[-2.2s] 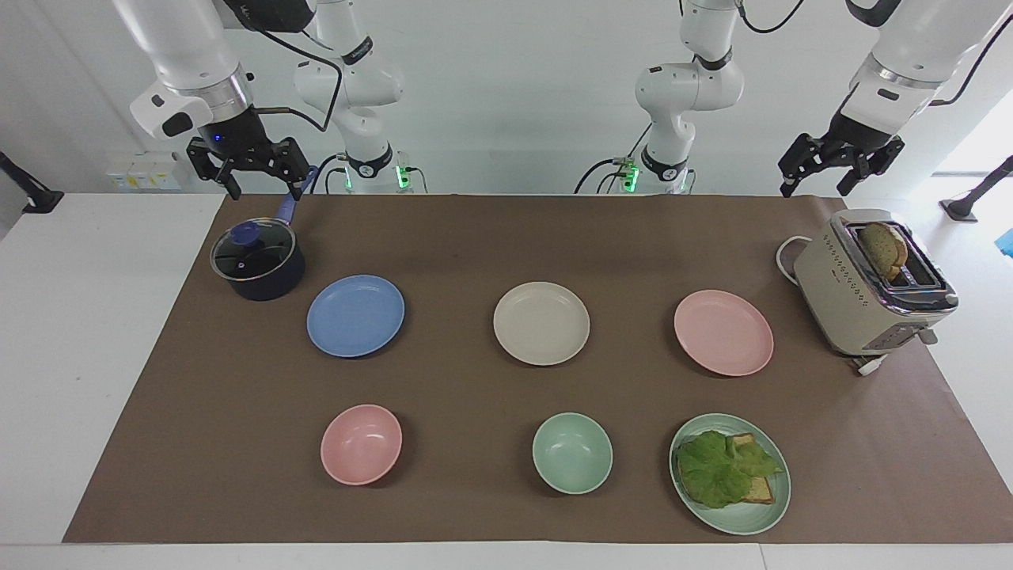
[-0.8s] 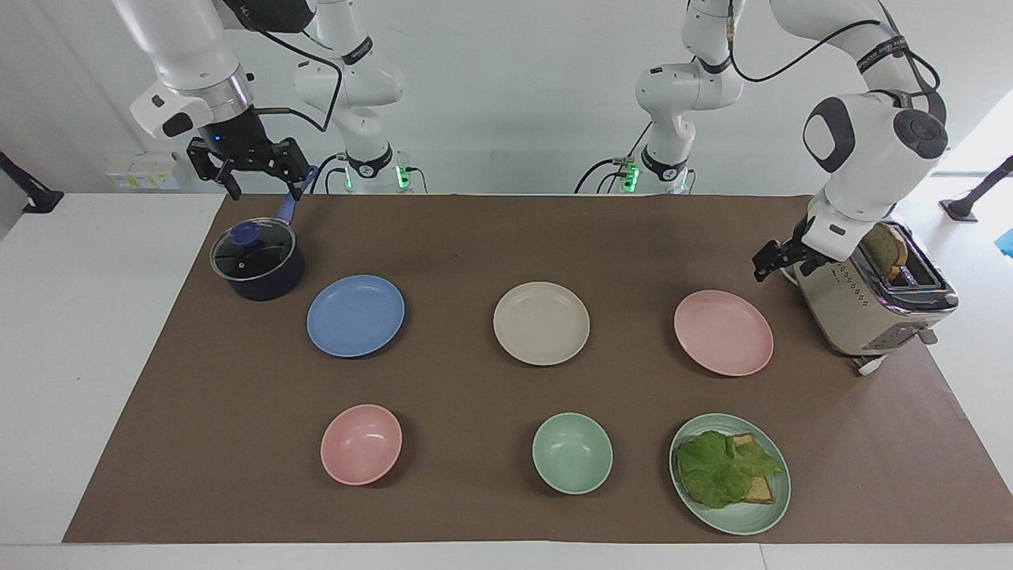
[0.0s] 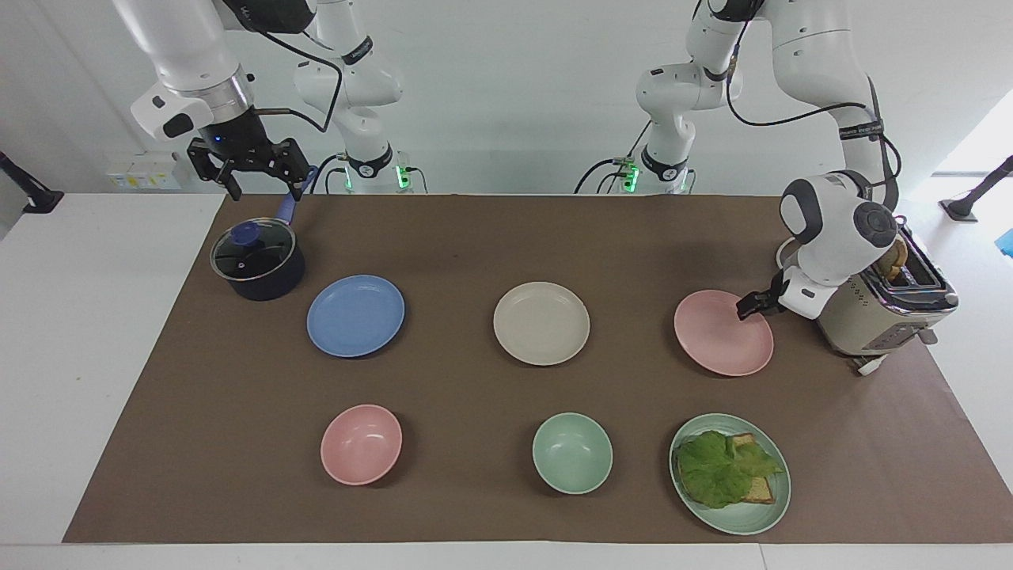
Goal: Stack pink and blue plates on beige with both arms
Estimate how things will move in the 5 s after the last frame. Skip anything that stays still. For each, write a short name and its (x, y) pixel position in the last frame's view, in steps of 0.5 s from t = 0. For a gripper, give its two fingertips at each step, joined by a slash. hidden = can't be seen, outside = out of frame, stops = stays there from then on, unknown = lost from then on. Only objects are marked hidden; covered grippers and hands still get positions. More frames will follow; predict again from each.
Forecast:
pink plate: (723, 332) (721, 328) (717, 311) (681, 300) (618, 298) (555, 305) (537, 312) (538, 318) stops
robot's left gripper: (744, 317)/(780, 309) (751, 316)/(759, 314) (757, 298)/(759, 298) (745, 279)/(747, 279) (662, 280)/(664, 280) (594, 288)/(596, 287) (573, 296)/(575, 295) (576, 298)/(578, 297) (570, 301)/(590, 295) (598, 312)/(632, 303) (710, 314)/(751, 304)
robot's right gripper: (240, 196)/(296, 196) (240, 196)/(296, 196) (240, 196)/(296, 196) (240, 196)/(296, 196) (240, 196)/(296, 196) (240, 196)/(296, 196) (240, 195)/(296, 196) (240, 195)/(296, 195) (241, 195)/(297, 196) (236, 195)/(292, 196) (260, 250)/(311, 248)

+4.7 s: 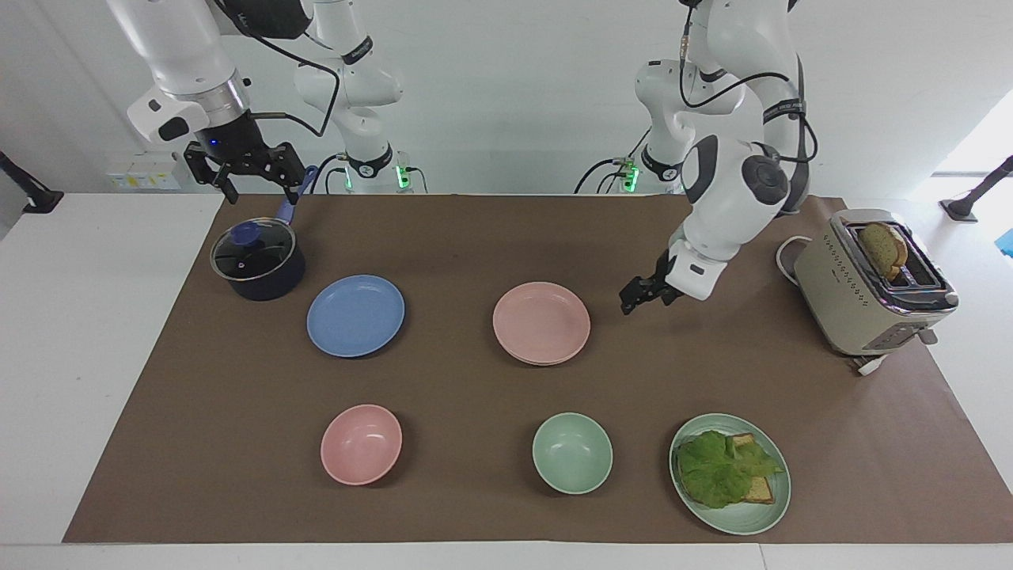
blue plate: (356, 315) (356, 315) (356, 315) (356, 315) (353, 320) (354, 321) (366, 305) (443, 300) (502, 311) (524, 318) (536, 323)
robot's left gripper: (634, 312)/(671, 303) (739, 302)/(783, 294) (769, 258)/(821, 253) (775, 225)/(828, 220) stops
robot's right gripper: (237, 202)/(293, 203) (269, 273)/(319, 270) (273, 317)/(319, 311) (284, 329)/(326, 323) (304, 331)/(313, 329) (304, 327)/(306, 326) (306, 307)/(308, 306) (392, 298)/(394, 298) (456, 310)/(458, 309) (478, 320)/(480, 320) (487, 325)/(489, 325)

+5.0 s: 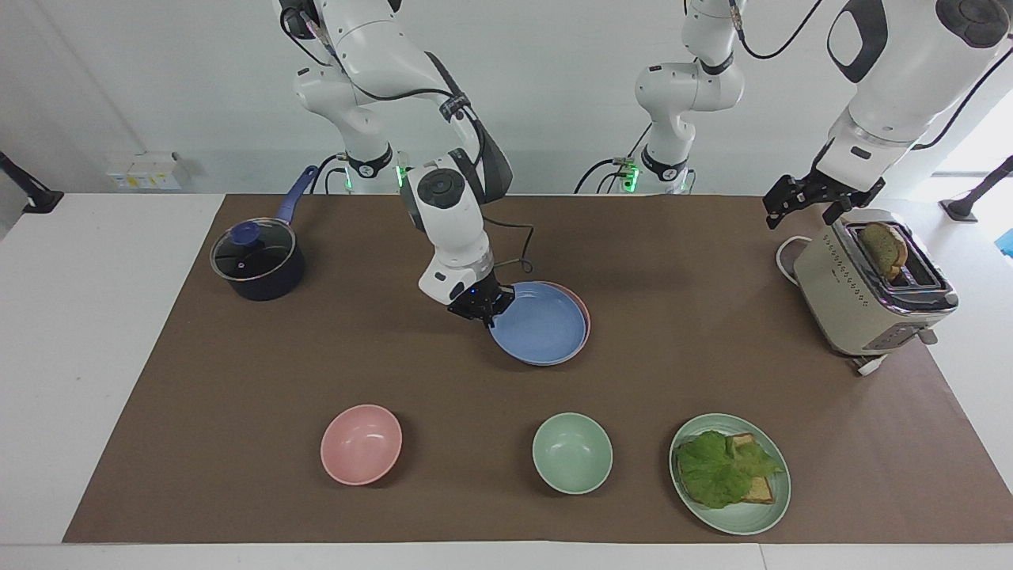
robot's right gripper: (488, 325)/(490, 325) (467, 329)/(499, 325) (388, 319)/(436, 318) (348, 282)/(399, 284) (305, 229)/(359, 235) (270, 204)/(323, 214) (225, 192)/(277, 205) (211, 193)/(265, 203) (213, 192)/(266, 201) (213, 188)/(267, 196) (222, 181)/(276, 187)

